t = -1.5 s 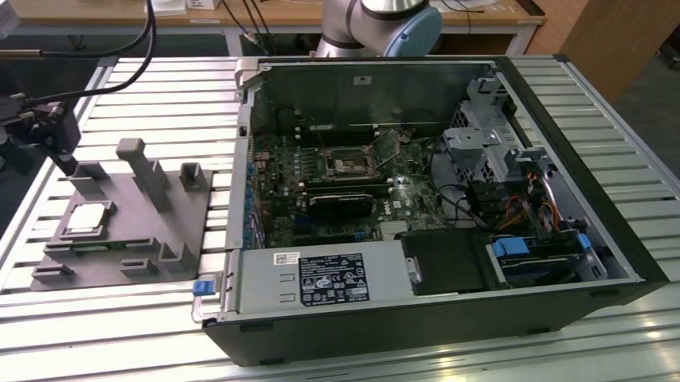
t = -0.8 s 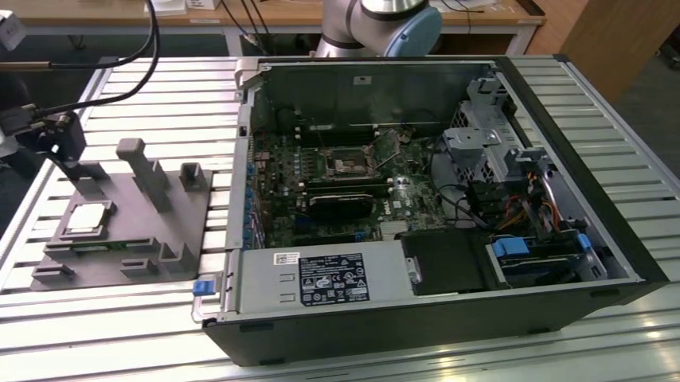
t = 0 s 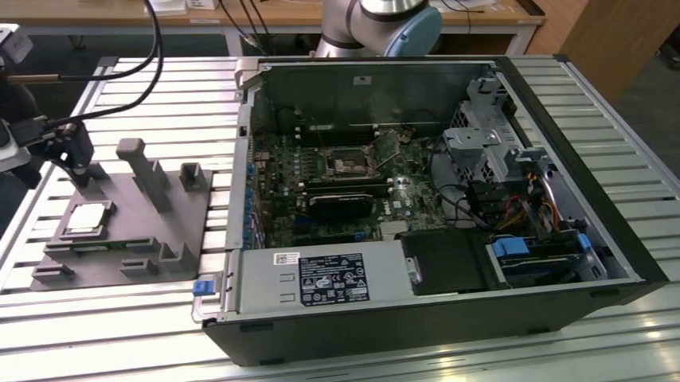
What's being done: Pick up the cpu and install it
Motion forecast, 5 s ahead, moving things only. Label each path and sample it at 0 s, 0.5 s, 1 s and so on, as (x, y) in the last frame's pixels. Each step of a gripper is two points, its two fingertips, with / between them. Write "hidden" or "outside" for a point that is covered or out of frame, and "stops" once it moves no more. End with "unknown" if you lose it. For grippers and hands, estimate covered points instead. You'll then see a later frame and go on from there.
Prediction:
gripper: (95, 218)/(51, 221) (97, 222)/(54, 225) (99, 225)/(56, 228) (101, 228)/(59, 232) (104, 231)/(62, 235) (105, 234)/(64, 237) (108, 237)/(68, 240) (111, 239)/(71, 243) (113, 241)/(74, 245) (116, 244)/(77, 248) (117, 245)/(79, 249)

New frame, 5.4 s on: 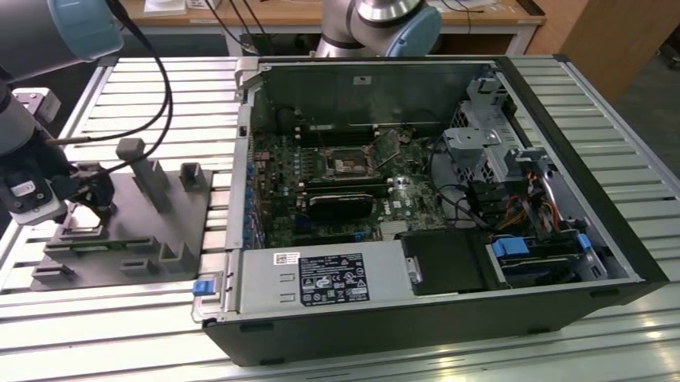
square silver CPU: (86, 216) (86, 216) (86, 216) (86, 216) (86, 216) (86, 216) (85, 216) (83, 215) (79, 211) (76, 208) (74, 206)

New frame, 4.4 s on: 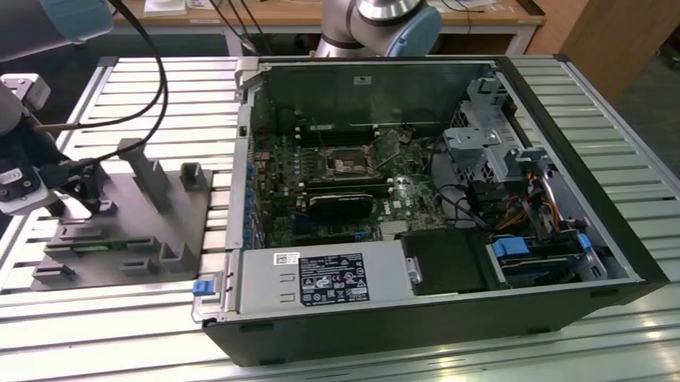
square silver CPU: (76, 208) (75, 206) (73, 205) (71, 203) (69, 202) (68, 200) (67, 199) (65, 197) (64, 196) stops
gripper: (108, 241)/(78, 245) (107, 240)/(76, 243) (105, 238)/(74, 242) (103, 236)/(72, 240) (101, 235)/(70, 238) (100, 234)/(68, 237) (98, 233)/(67, 236) (97, 231)/(65, 235) stops

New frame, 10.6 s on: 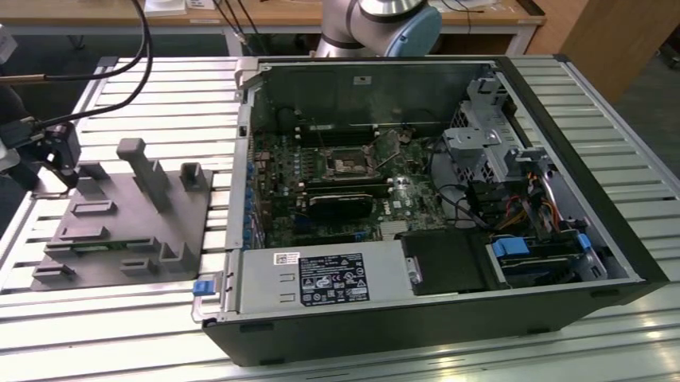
square silver CPU: (50, 183) (50, 181) (48, 180) (47, 179) (46, 178) (45, 176) (43, 175) (42, 174) (40, 173) stops
gripper: (85, 220)/(51, 223) (84, 219)/(50, 222) (83, 218)/(49, 221) (81, 217)/(47, 220) (80, 216)/(46, 219) (79, 215)/(45, 218) (78, 214)/(43, 217) (77, 213)/(42, 216) (75, 212)/(40, 215) stops

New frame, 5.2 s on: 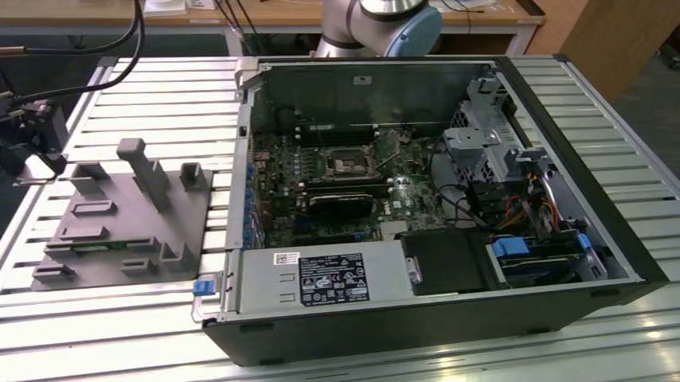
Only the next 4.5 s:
square silver CPU: (37, 169) (36, 167) (34, 166) (32, 164) (31, 163) (29, 161) (26, 159) (24, 157) (21, 155) (19, 153)
gripper: (72, 209)/(37, 212) (71, 207)/(35, 211) (69, 206)/(34, 210) (68, 205)/(32, 208) (67, 204)/(31, 207) (65, 203)/(29, 206) (64, 201)/(27, 205) (63, 200)/(26, 203) (61, 198)/(23, 201) (58, 196)/(20, 199)

